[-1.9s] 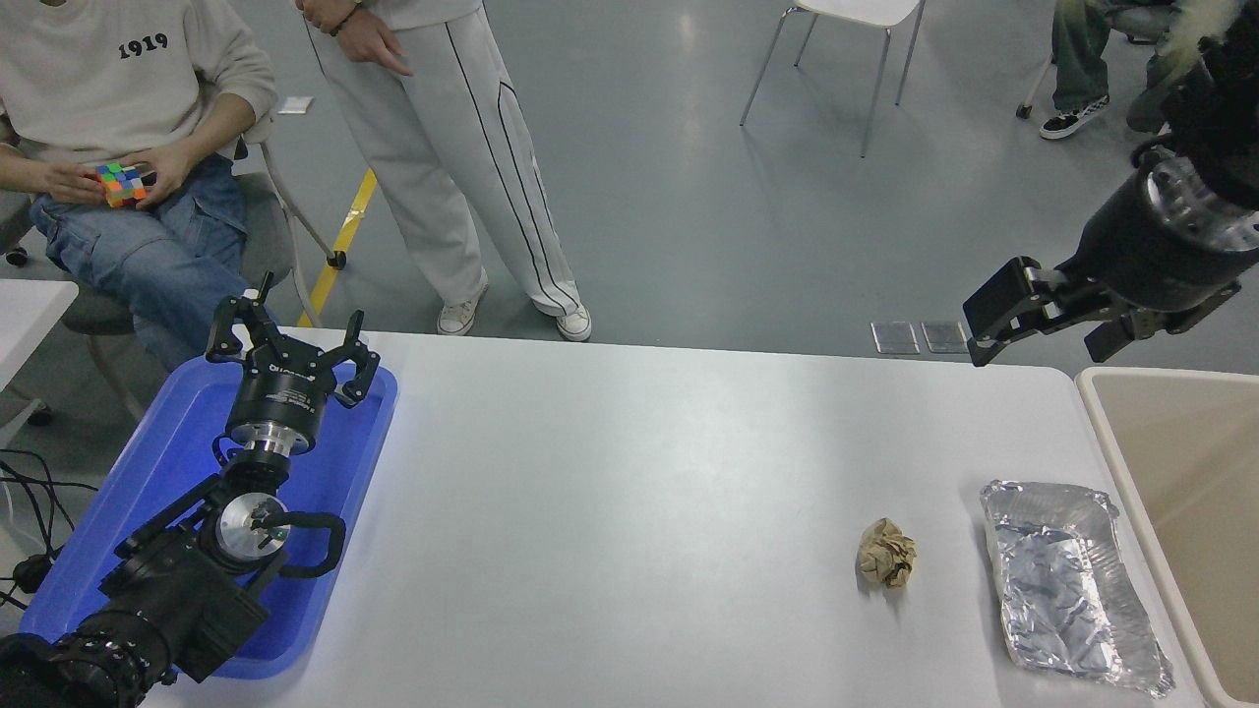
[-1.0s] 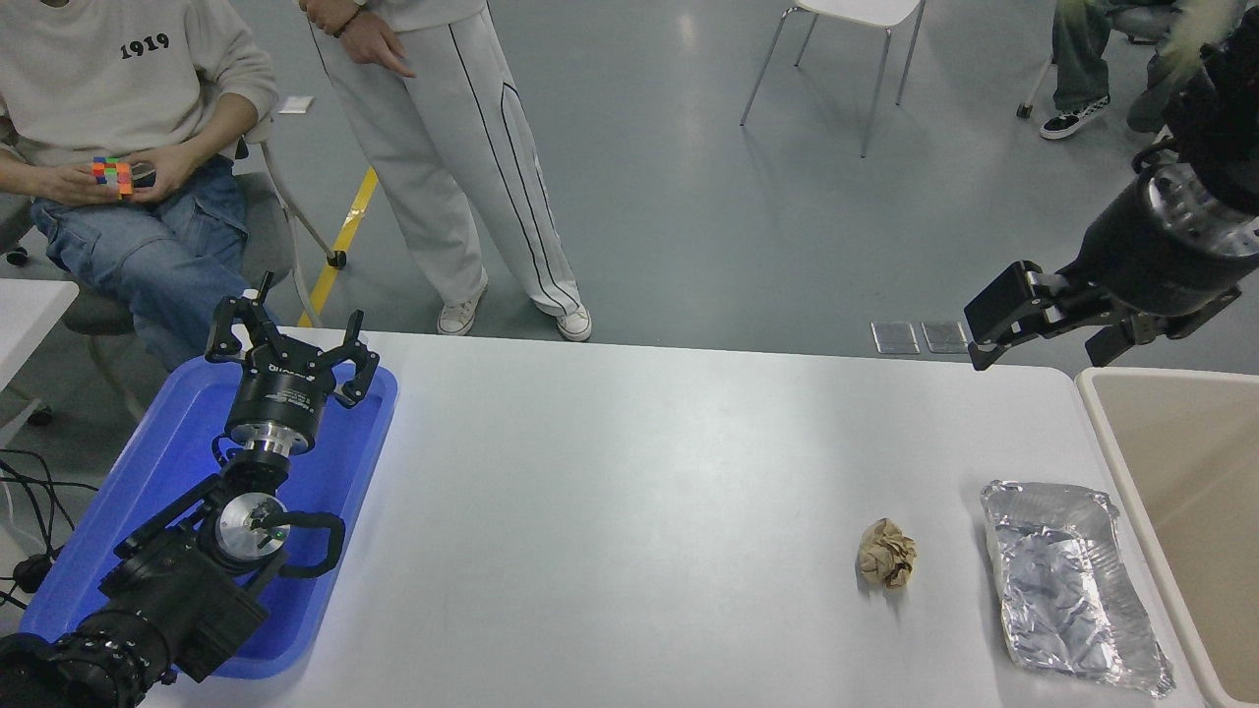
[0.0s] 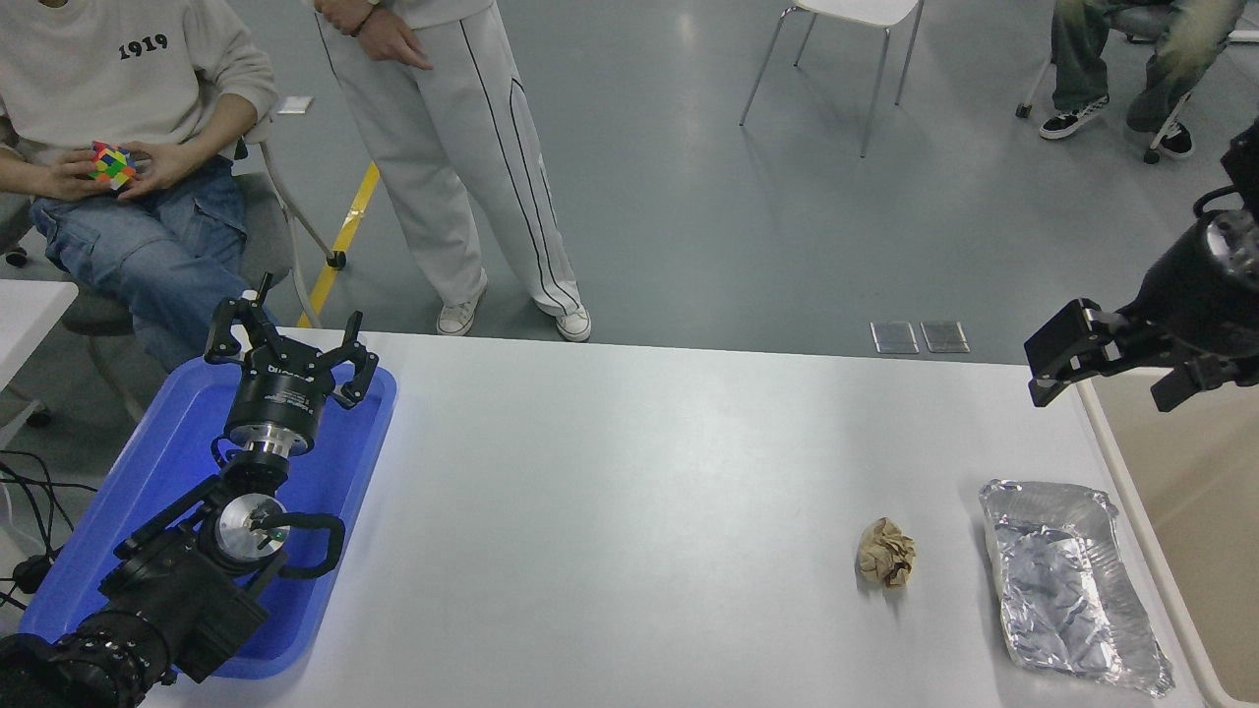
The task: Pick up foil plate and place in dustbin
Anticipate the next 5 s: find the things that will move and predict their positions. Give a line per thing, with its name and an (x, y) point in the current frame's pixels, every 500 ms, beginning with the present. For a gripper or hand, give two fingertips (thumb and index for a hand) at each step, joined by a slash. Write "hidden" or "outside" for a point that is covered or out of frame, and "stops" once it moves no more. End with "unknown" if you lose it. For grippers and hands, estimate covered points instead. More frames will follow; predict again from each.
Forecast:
aluminium foil plate: (1068, 582) (1068, 582) (1068, 582) (1068, 582) (1068, 582) (1068, 582) (1068, 582) (1065, 586) (1055, 575) (1054, 533) (1073, 457)
seated person's left hand: (96, 153)/(100, 169) (92, 167)/(108, 192) (89, 167)/(99, 195) (91, 165)/(103, 186) (92, 159)/(103, 178) (91, 151)/(100, 172) (90, 155)/(99, 175) (85, 158)/(96, 179) (83, 154)/(93, 177) (88, 146)/(94, 162) (91, 153)/(94, 173)
walking person's hand: (419, 41)/(433, 69) (468, 45)/(483, 71) (611, 45)/(623, 73) (760, 44)/(751, 70) (910, 46)/(887, 73) (1063, 48)/(1036, 77) (1161, 47)/(1131, 75) outside outside outside outside
robot's right gripper: (1047, 392)/(1163, 398) (1138, 421)/(1257, 426) (1170, 496)/outside (1161, 533)/outside (1150, 551)/(1251, 566) (1095, 561)/(1187, 575) (1097, 577)/(1156, 585) (1120, 599)/(1120, 599) (1112, 602)/(1112, 602) (1117, 557)/(1117, 557) (1125, 481)/(1125, 481)

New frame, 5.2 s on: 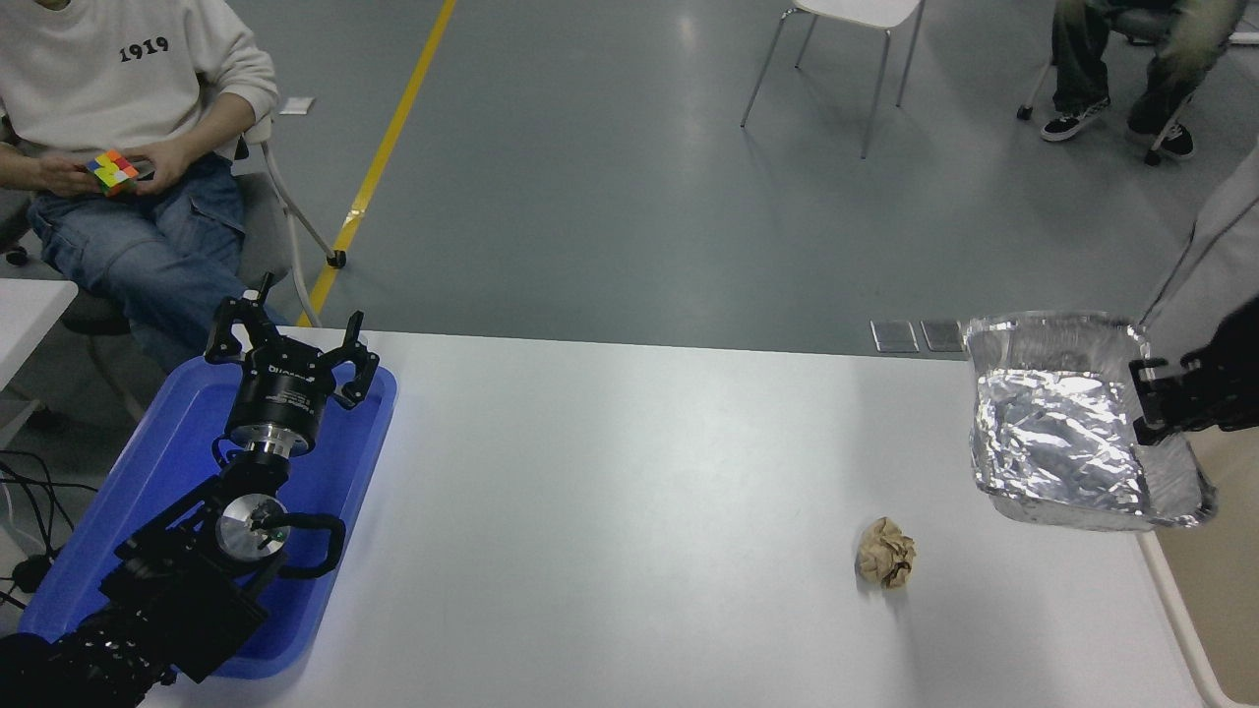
aluminium foil plate: (1082, 421) (1121, 327) (1176, 318) (1237, 362) (1245, 440) (1251, 447) (1247, 464) (1243, 488) hidden hidden hidden
robot's right gripper: (1149, 436)/(1149, 436) (1204, 324)/(1204, 324) (1250, 312)/(1250, 312) outside outside outside outside outside outside outside outside

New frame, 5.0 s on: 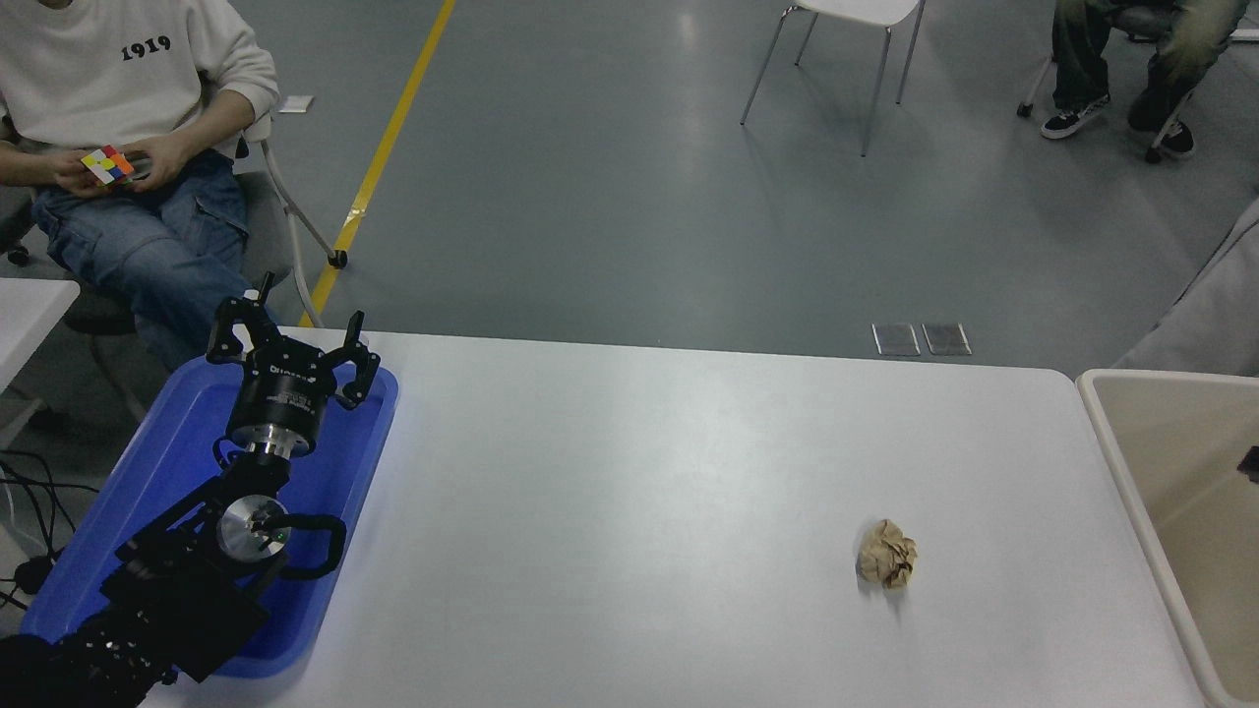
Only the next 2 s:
robot's right gripper: outside (1188, 469)/outside (1148, 388)/outside (1090, 263)/(1211, 268) (1028, 212)/(1149, 200)

